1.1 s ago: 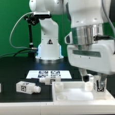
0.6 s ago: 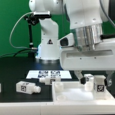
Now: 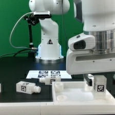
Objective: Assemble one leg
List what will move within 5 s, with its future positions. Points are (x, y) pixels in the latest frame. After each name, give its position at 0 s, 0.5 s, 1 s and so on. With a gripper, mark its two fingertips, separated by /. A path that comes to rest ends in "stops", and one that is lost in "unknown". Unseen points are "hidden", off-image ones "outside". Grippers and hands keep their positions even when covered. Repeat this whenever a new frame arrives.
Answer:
gripper: (91, 85)/(112, 84) (96, 83)/(106, 84) (98, 84)/(104, 87) (96, 84)/(104, 87) (87, 84)/(109, 85) (89, 84)/(110, 83) (94, 84)/(104, 84) (95, 83)/(104, 85) (98, 83)/(103, 85) (100, 83)/(100, 85) (100, 83)/(99, 87)

